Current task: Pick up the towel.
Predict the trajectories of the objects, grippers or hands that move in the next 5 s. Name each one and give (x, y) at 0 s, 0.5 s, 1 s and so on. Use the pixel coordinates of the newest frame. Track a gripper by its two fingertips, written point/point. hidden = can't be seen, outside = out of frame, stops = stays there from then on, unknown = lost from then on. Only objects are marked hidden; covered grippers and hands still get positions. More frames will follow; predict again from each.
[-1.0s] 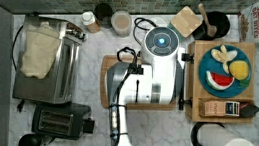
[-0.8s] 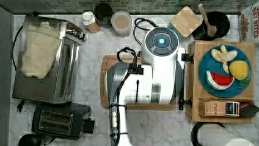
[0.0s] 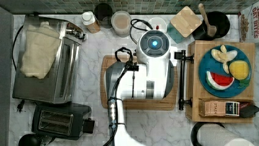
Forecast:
beige towel: (40, 50) (40, 50) (40, 50) (40, 50) (40, 50) (40, 50) (40, 49) (40, 46) (41, 40) (44, 38) (53, 36)
gripper: (146, 64)/(144, 61) (123, 56)/(120, 54) (93, 54)/(86, 51) (72, 58)/(48, 54) (62, 60)/(37, 58) (58, 61)/(35, 59) (54, 63)/(31, 61) (47, 60)/(25, 58) (39, 52)/(29, 50) (42, 52)/(33, 50) (49, 53)/(44, 52)

